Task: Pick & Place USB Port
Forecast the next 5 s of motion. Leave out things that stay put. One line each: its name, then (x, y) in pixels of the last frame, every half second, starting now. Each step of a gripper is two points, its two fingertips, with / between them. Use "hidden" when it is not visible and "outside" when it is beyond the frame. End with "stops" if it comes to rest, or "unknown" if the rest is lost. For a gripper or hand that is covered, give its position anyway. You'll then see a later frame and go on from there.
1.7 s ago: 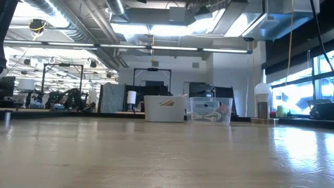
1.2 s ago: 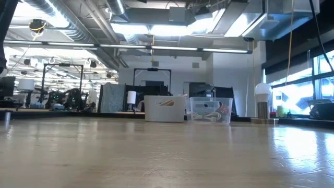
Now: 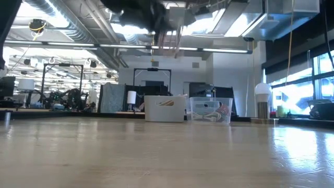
pink coiled cable: (169, 34) (166, 82) (169, 88) (172, 94) (172, 98) stops
robot's left gripper: (178, 29)/(178, 28) (174, 79)/(174, 78) (174, 94)/(174, 94) (178, 102)/(178, 101) (176, 102)/(177, 101) (177, 57)/(178, 54) outside stops
robot's right gripper: outside outside outside outside outside outside outside/(301, 3) outside outside outside outside

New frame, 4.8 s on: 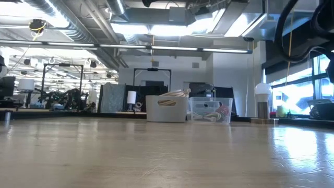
black coiled cable: hidden hidden hidden hidden hidden hidden hidden hidden (168, 13) (169, 56) (169, 83)
robot's left gripper: outside outside outside outside outside outside outside outside (170, 15)/(170, 15) (169, 70)/(169, 70) (166, 87)/(166, 87)

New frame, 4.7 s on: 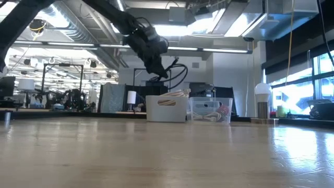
black coiled cable: (169, 75) (169, 89) (169, 94) stops
robot's left gripper: (167, 77)/(167, 77) (166, 93)/(166, 93) (168, 96)/(168, 96) (165, 92)/(166, 92) (157, 43)/(157, 41) outside outside outside (81, 2)/(81, 2) (92, 42)/(92, 42) (90, 62)/(90, 62)
robot's right gripper: outside outside outside outside outside outside outside outside outside (240, 34)/(240, 34) (239, 54)/(239, 54)

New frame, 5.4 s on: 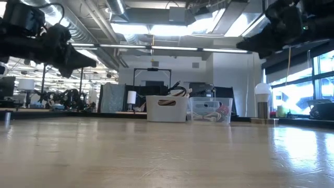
robot's left gripper: (96, 65)/(96, 65) (102, 77)/(102, 77) (101, 80)/(101, 80) (101, 81)/(101, 81) (101, 81)/(101, 81) (101, 81)/(101, 81) (100, 53)/(100, 53) (89, 22)/(89, 22) (84, 13)/(83, 12) stops
robot's right gripper: (236, 47)/(236, 47) (220, 57)/(220, 57) (236, 72)/(236, 72) (250, 73)/(250, 73) (250, 77)/(250, 77) (253, 87)/(252, 87) (253, 83)/(252, 83) (253, 63)/(253, 63) (256, 49)/(255, 50) stops

